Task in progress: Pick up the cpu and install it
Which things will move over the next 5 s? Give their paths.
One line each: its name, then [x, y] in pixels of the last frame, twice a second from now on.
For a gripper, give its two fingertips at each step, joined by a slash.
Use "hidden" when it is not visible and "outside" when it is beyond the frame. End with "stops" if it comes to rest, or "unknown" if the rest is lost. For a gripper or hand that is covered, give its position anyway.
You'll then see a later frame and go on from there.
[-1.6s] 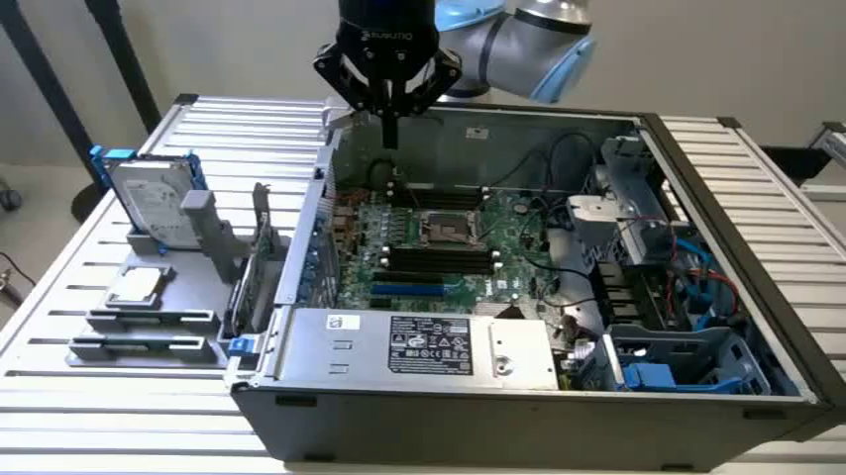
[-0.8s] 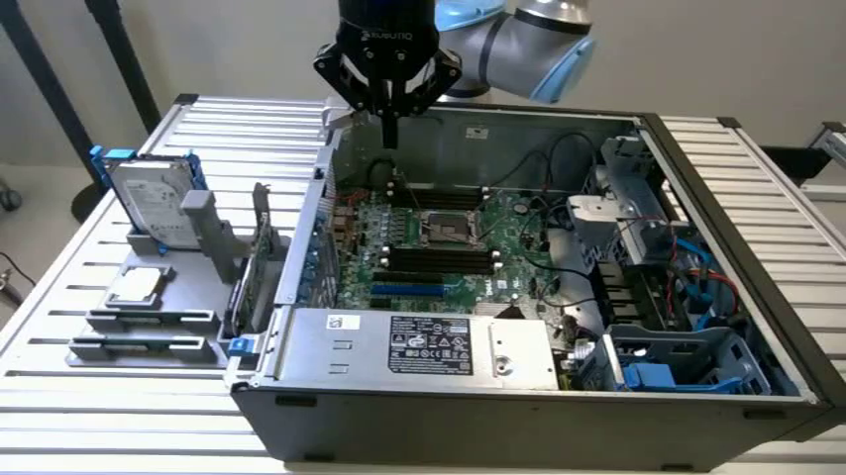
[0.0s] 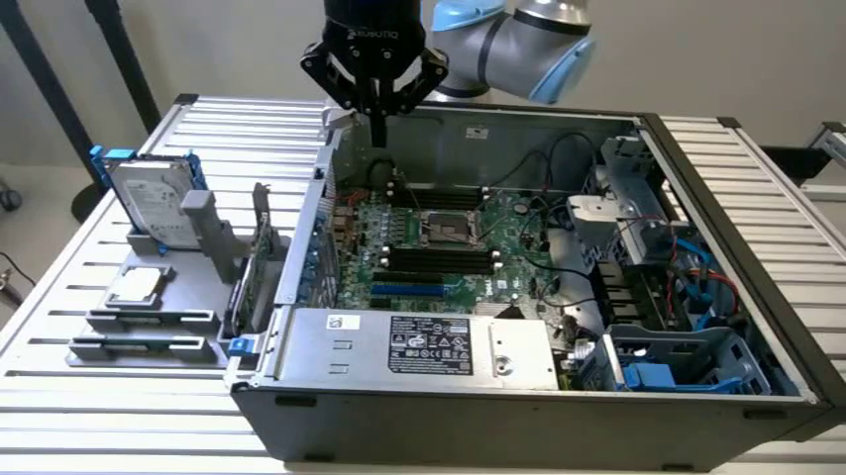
gripper: [379, 143]/[379, 143] [357, 141]/[356, 141] [335, 140]/[334, 140] [312, 140]/[311, 140] [290, 143]/[290, 143] [269, 147]/[268, 147] [248, 149]/[247, 149] [226, 152]/[226, 152] [205, 155]/[205, 155] [184, 157]/[183, 157] [162, 159]/[161, 159]

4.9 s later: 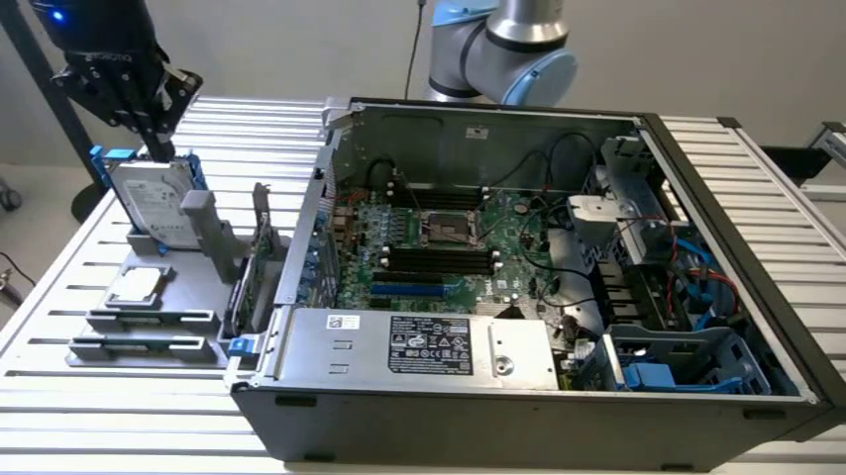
gripper: [166, 159]/[166, 159] [144, 161]/[144, 161] [122, 162]/[122, 162] [100, 164]/[99, 164] [87, 165]/[86, 165] [86, 165]/[86, 165] [86, 165]/[85, 165] [89, 165]/[82, 165] [99, 166]/[72, 164] [108, 168]/[61, 165] [109, 181]/[56, 177]

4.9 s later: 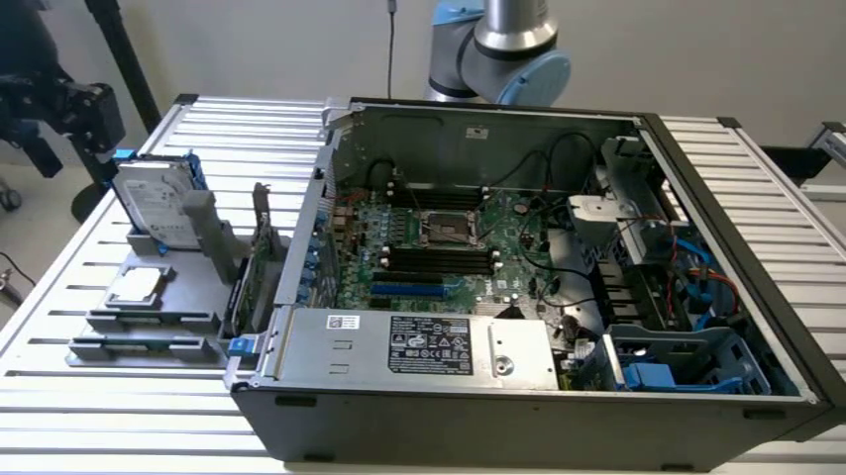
gripper: [109, 178]/[57, 174] [108, 193]/[55, 189] [112, 201]/[59, 198] [117, 208]/[64, 206] [123, 215]/[70, 213] [129, 222]/[76, 221] [133, 229]/[81, 228] [137, 235]/[85, 234] [140, 240]/[90, 239] [142, 245]/[93, 245] [143, 250]/[94, 250]

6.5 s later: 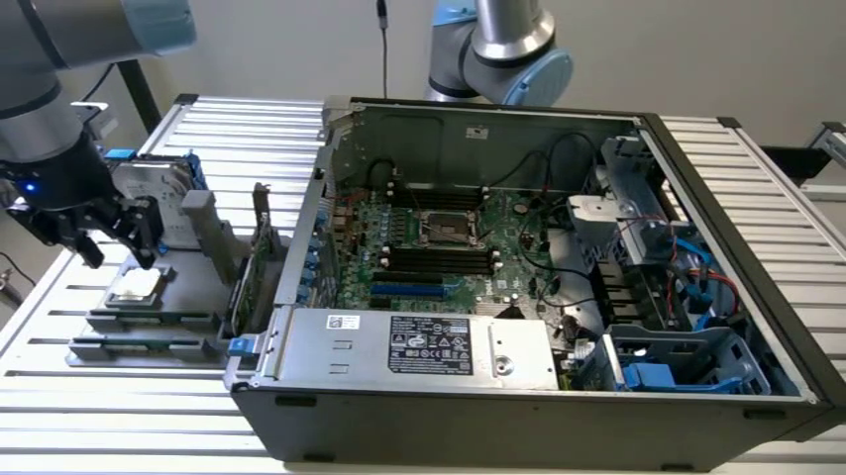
gripper: [149, 266]/[102, 265] [150, 273]/[103, 272] [154, 279]/[108, 279] [159, 283]/[113, 283] stops

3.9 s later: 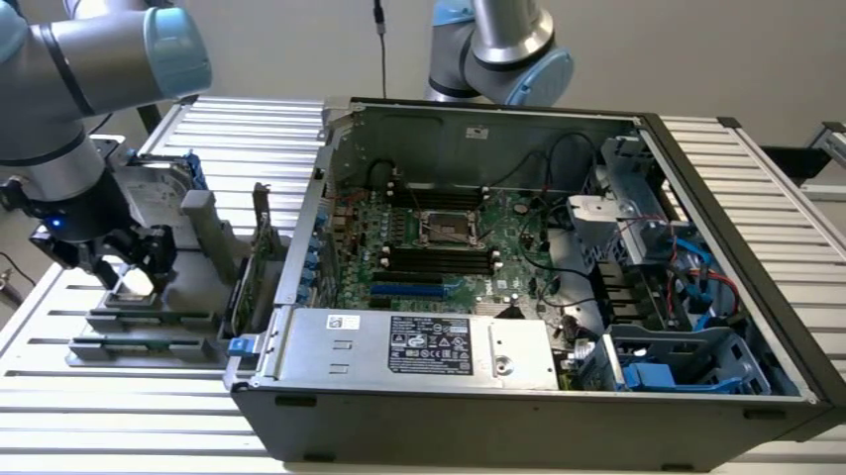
square silver CPU: [136, 284] [136, 284] [136, 284] [136, 284] [136, 284] [136, 284] [136, 284] [134, 280] [131, 275] [124, 265] [118, 253]
gripper: [161, 286]/[116, 285] [162, 286]/[116, 285] [162, 287]/[117, 286] [161, 288]/[119, 287] [159, 288]/[122, 287] [159, 288]/[122, 287] [158, 288]/[121, 287] [156, 286]/[119, 284] [152, 280]/[115, 279] [147, 270]/[108, 268] [141, 258]/[101, 256]

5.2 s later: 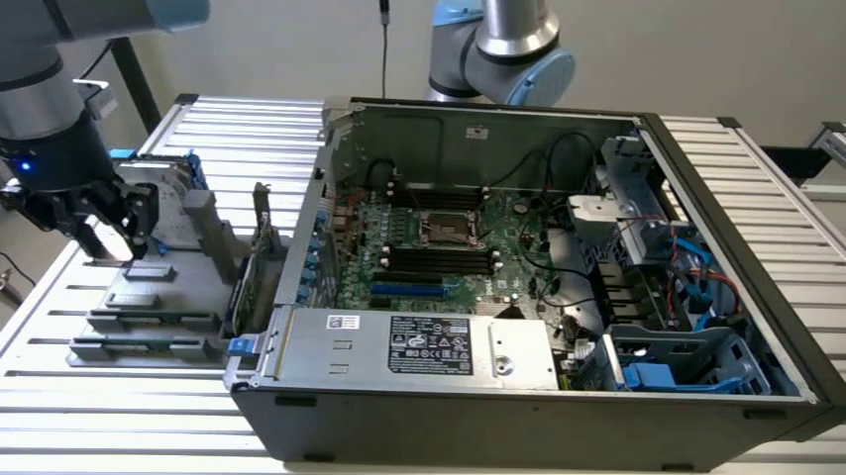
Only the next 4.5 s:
square silver CPU: [115, 248] [111, 234] [112, 220] [121, 205] [129, 190] [138, 175] [153, 163] [172, 159] [199, 157] [223, 155]
gripper: [139, 253]/[98, 251] [135, 240]/[92, 238] [131, 226]/[87, 224] [135, 211]/[89, 209] [148, 195]/[100, 193] [163, 181]/[114, 178] [181, 170]/[131, 166] [202, 165]/[153, 162] [225, 163]/[175, 159] [249, 161]/[199, 157]

